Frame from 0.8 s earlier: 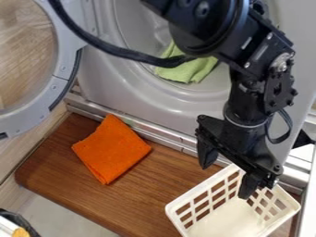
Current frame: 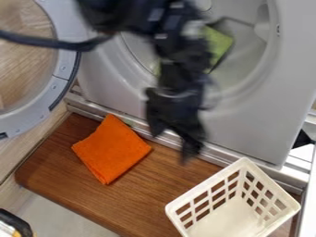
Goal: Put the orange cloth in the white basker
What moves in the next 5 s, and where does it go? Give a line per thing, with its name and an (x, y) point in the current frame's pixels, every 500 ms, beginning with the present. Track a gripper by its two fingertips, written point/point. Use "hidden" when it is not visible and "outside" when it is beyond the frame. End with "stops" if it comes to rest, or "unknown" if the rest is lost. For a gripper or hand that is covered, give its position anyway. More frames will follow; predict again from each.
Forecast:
orange cloth: (111, 149) (111, 149) (111, 149) (111, 150) (115, 151) (120, 147) (184, 155) (240, 178) (257, 200) (241, 213) (228, 227)
black robot gripper: (155, 136)/(183, 163) (115, 143)/(140, 165) (87, 151)/(111, 169) (86, 158)/(109, 175) (96, 163)/(110, 174) (103, 157)/(113, 165) (161, 165)/(170, 174) (213, 187)/(221, 198) (227, 208)/(236, 219) (213, 207)/(227, 225) (202, 197)/(232, 232)

